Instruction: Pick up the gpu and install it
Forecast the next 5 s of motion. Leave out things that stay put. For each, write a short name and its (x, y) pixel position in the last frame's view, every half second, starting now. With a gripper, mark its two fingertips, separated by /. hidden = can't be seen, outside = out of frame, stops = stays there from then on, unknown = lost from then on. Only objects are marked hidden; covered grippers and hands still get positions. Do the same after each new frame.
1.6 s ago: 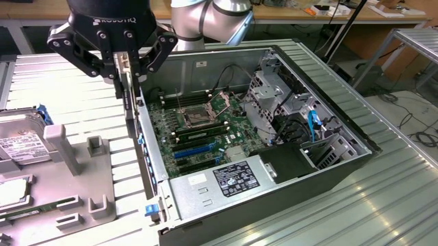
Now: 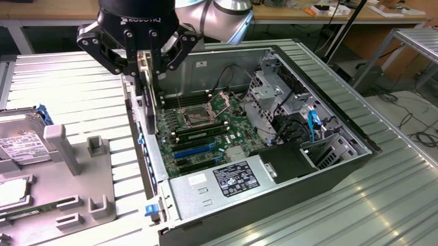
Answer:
graphics card with black fan: (147, 92) (153, 92) (158, 91) (165, 90) (175, 89) (185, 87) (194, 86) (202, 85) (209, 84) (215, 83) (223, 82)
gripper: (153, 89)/(141, 90) (158, 89)/(146, 90) (163, 88)/(151, 89) (167, 87)/(156, 88) (181, 85)/(170, 87) (191, 84)/(180, 85) (199, 83)/(188, 84) (206, 82)/(196, 83) (212, 81)/(202, 82) (220, 80)/(210, 81) (228, 79)/(219, 80)

